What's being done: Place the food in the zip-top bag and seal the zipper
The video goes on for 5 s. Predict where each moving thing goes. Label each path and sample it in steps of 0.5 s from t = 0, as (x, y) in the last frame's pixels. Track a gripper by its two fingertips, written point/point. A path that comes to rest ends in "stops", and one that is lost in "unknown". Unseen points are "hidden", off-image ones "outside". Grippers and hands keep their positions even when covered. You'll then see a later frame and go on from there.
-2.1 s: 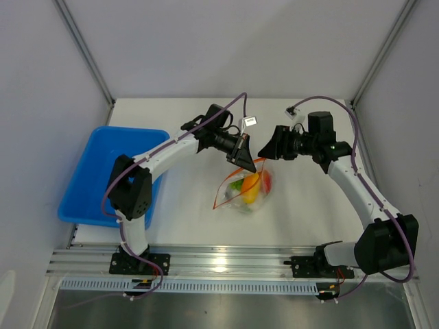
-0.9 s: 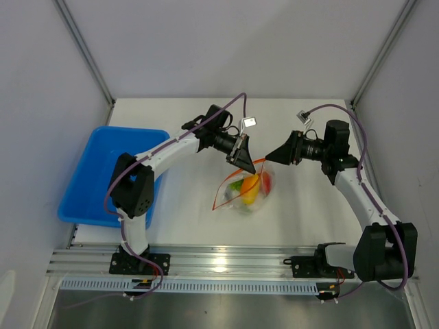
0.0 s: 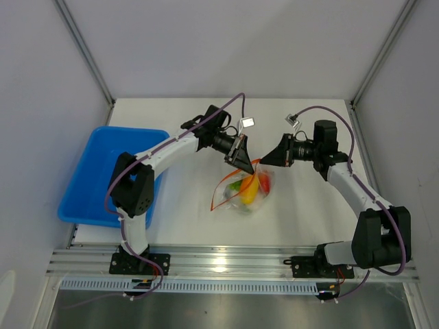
clear zip-top bag with orange zipper: (244, 189) (242, 187) (241, 187) (239, 187) (238, 190) (234, 202) (237, 203) (239, 202) (238, 204) stops
yellow toy fruit: (249, 188) (248, 186) (246, 185) (240, 185) (237, 190) (231, 201) (235, 204) (237, 206) (235, 208) stops
red-orange toy mango: (263, 182) (262, 179) (261, 179) (258, 181) (256, 187) (253, 200) (258, 203) (261, 204) (260, 207) stops
toy cauliflower: (244, 195) (244, 193) (244, 195) (245, 198) (242, 204) (236, 216) (239, 216) (242, 215) (240, 218) stops
grey toy fish: (237, 196) (237, 194) (239, 192) (251, 190) (249, 195) (243, 209) (249, 211) (253, 210) (252, 213) stops
robot's left gripper: (253, 172)/(254, 173) (247, 164)/(253, 167) (241, 152)/(252, 158) (243, 161)/(254, 170) (241, 176)/(241, 176) (240, 185)/(240, 185) (247, 188)/(247, 188) (247, 195)/(247, 195) (247, 194)/(247, 194) (248, 195)/(248, 195) (247, 194)/(250, 196)
robot's right gripper: (260, 161)/(260, 161) (259, 159)/(259, 159) (252, 157)/(252, 157) (250, 156)/(250, 156) (252, 161)/(252, 161) (248, 166)/(262, 168) (255, 179)/(263, 179) (257, 187)/(261, 186) (255, 188)/(258, 186) stops

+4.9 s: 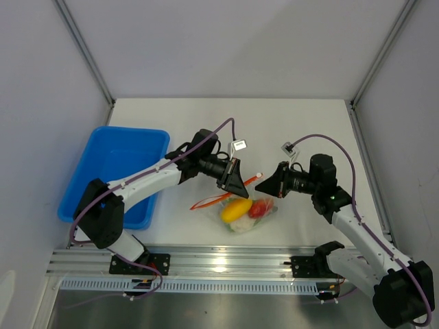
clear zip-top bag with orange zipper: (238, 206) (238, 208) (241, 210) (241, 210) (241, 211) stops
grey toy fish: (252, 214) (252, 216) (255, 219) stops
robot's left gripper: (248, 196)/(249, 196) (254, 181)/(257, 184) (259, 179)/(260, 180) (260, 183)/(261, 183) (260, 185)/(260, 185) (260, 185)/(260, 185) (259, 185)/(260, 185) (259, 185)/(260, 186) (260, 184)/(260, 185) (260, 185)/(260, 185) (258, 188)/(258, 188)
robot's right gripper: (255, 187)/(255, 187) (254, 191)/(254, 191) (255, 193)/(255, 193) (255, 193)/(255, 193) (255, 196)/(256, 195) (255, 194)/(256, 194) stops

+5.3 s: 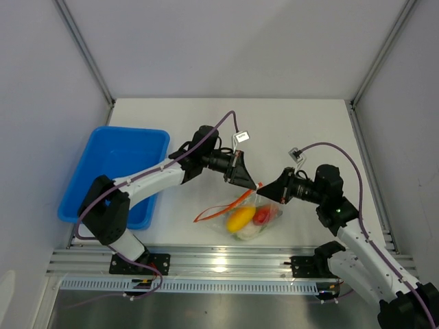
clear zip-top bag with orange zipper: (244, 216) (247, 215) (248, 214) (246, 213) (243, 216) (243, 216) (244, 215) (247, 212) (249, 210) (251, 208) (253, 206)
yellow toy fruit: (241, 219) (245, 219) (246, 217) (243, 216) (240, 220) (239, 220) (240, 219) (243, 215) (245, 213) (248, 211) (249, 209)
red-orange toy mango: (264, 215) (265, 211) (266, 210) (265, 211) (264, 214) (263, 214) (264, 213) (265, 210) (267, 209) (269, 208) (270, 207)
robot's left gripper: (256, 188)/(256, 188) (253, 192)/(253, 192) (247, 196)/(247, 196) (236, 202)/(236, 202) (230, 208)/(230, 208) (231, 207)/(231, 207) (231, 207)/(231, 207) (229, 205)/(229, 205) (222, 207)/(222, 207) (216, 211)/(216, 211) (214, 214)/(214, 214)
robot's right gripper: (258, 190)/(258, 190) (262, 186)/(262, 186) (265, 182)/(265, 182) (268, 178)/(268, 178) (263, 180)/(265, 179) (253, 188)/(254, 187) (253, 188)/(253, 188) (266, 179)/(266, 179) (271, 175)/(271, 175) (275, 173)/(275, 173) (277, 172)/(277, 172)

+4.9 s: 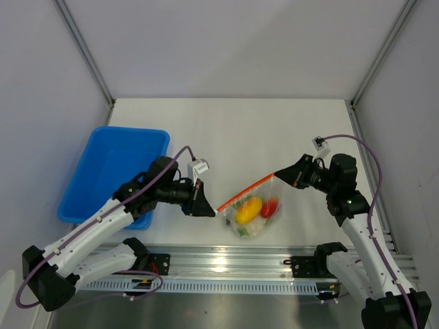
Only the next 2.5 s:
clear zip-top bag with orange zipper: (253, 207) (253, 204) (251, 192) (252, 182) (254, 174) (253, 176)
yellow toy fruit: (249, 210) (249, 207) (246, 191) (244, 177) (244, 164) (242, 165)
red-orange toy mango: (270, 208) (271, 206) (269, 199) (270, 189) (273, 177) (271, 177)
toy cauliflower: (251, 223) (251, 220) (249, 210) (251, 198) (258, 184) (254, 188)
grey toy fish: (254, 218) (255, 216) (258, 212) (259, 205) (260, 195) (259, 197)
robot's left gripper: (214, 213)/(214, 213) (210, 211)/(218, 218) (196, 191)/(212, 201) (189, 193)/(205, 204) stops
robot's right gripper: (276, 172)/(276, 172) (278, 171)/(278, 171) (277, 163)/(277, 163) (275, 146)/(275, 146) (271, 150)/(271, 150) (270, 143)/(288, 152)

